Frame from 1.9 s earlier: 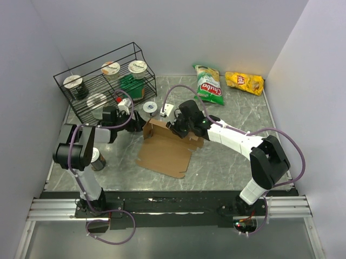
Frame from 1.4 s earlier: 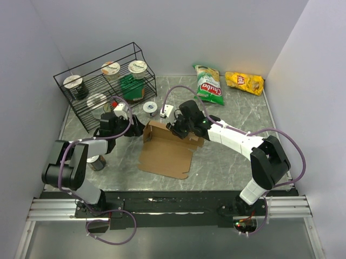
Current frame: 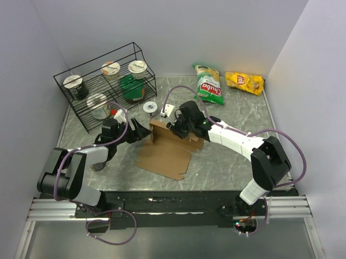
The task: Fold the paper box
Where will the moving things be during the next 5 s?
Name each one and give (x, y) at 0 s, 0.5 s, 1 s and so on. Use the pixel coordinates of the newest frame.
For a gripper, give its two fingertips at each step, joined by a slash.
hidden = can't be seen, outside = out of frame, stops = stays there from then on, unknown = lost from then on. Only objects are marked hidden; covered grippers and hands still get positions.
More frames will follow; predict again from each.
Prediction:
robot's left gripper: (142, 135)/(151, 132) (146, 134)/(154, 133) (150, 136)/(156, 136) (151, 136)/(156, 136) (151, 132)/(156, 132) (154, 130)/(158, 129) (155, 128)/(160, 126) (155, 126)/(160, 124) (154, 127)/(159, 124) (150, 130)/(161, 126) (137, 128)/(150, 128)

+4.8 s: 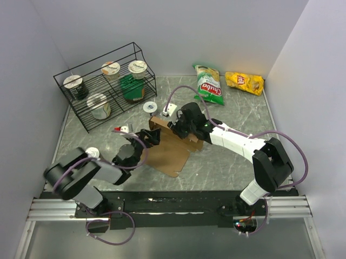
robot's left gripper: (146, 130)/(160, 128) (127, 128)/(141, 127) (135, 130)/(148, 129) (140, 131)/(151, 133) (143, 129)/(153, 131) (145, 127)/(155, 130) (148, 125)/(157, 130) (151, 124)/(159, 128) (155, 125)/(159, 127) (157, 123)/(161, 124) (156, 123)/(159, 123)

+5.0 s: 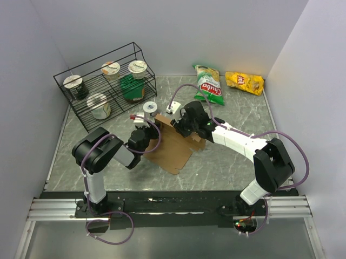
brown cardboard box: (170, 144) (169, 144) (170, 144) (170, 144) (170, 144) (169, 150) (168, 159) (168, 161) stops
robot's left gripper: (156, 123)/(159, 123) (155, 124)/(163, 125) (156, 124)/(164, 126) (157, 122)/(163, 123) (155, 123)/(166, 123) (145, 137)/(158, 140) (129, 141)/(143, 142) (123, 135)/(137, 132) (130, 136)/(143, 135) (134, 141)/(146, 142) (138, 142)/(149, 145)
robot's right gripper: (176, 131)/(179, 127) (176, 132)/(178, 128) (175, 132)/(178, 128) (176, 132)/(178, 127) (176, 132)/(179, 128) (174, 137)/(177, 132) (173, 144)/(175, 139) stops

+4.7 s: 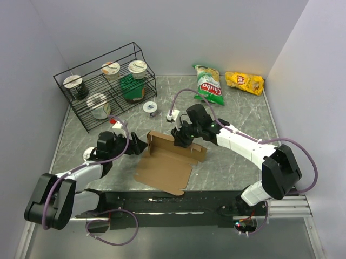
robot's left gripper: (136, 142)/(147, 144) (140, 141)/(150, 145) (142, 139)/(152, 144) (146, 139)/(155, 144) (149, 138)/(157, 142) (150, 136)/(154, 138) (151, 135)/(154, 136) (148, 133)/(151, 133) (147, 131)/(150, 131) (147, 130)/(149, 130) (149, 137)/(150, 137)

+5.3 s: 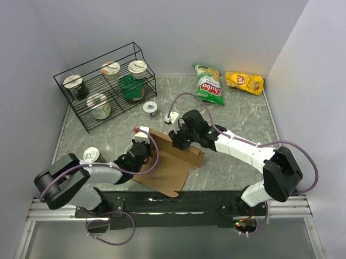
robot's left gripper: (149, 140)/(150, 140) (150, 140)/(151, 140) (140, 145)/(154, 146) (135, 145)/(152, 146) (134, 133)/(147, 131) (139, 135)/(149, 133) (144, 134)/(149, 133) (146, 133)/(148, 133) (136, 130)/(148, 130) (135, 141)/(148, 143) (145, 139)/(155, 142)
robot's right gripper: (173, 145)/(176, 141) (172, 146)/(175, 142) (172, 147)/(174, 143) (172, 148)/(174, 143) (172, 148)/(174, 143) (172, 148)/(175, 143) (172, 148)/(175, 142) (171, 150)/(177, 139) (170, 147)/(180, 131) (188, 140)/(203, 131) (194, 146)/(209, 139)

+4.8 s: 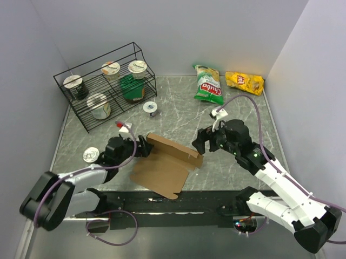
brown cardboard box: (164, 166) (164, 166) (163, 164) (162, 161) (162, 159) stops
robot's left gripper: (140, 142)/(153, 145) (146, 139)/(154, 142) (146, 138)/(149, 139) (139, 139)/(142, 139) stops
robot's right gripper: (193, 142)/(208, 135) (195, 148)/(210, 141) (195, 150)/(209, 142) (185, 144)/(197, 140) (175, 133)/(187, 131) (176, 133)/(189, 132) (175, 134)/(188, 134) (173, 133)/(185, 134) (172, 135)/(182, 136) (174, 134)/(180, 136) (175, 133)/(179, 135)

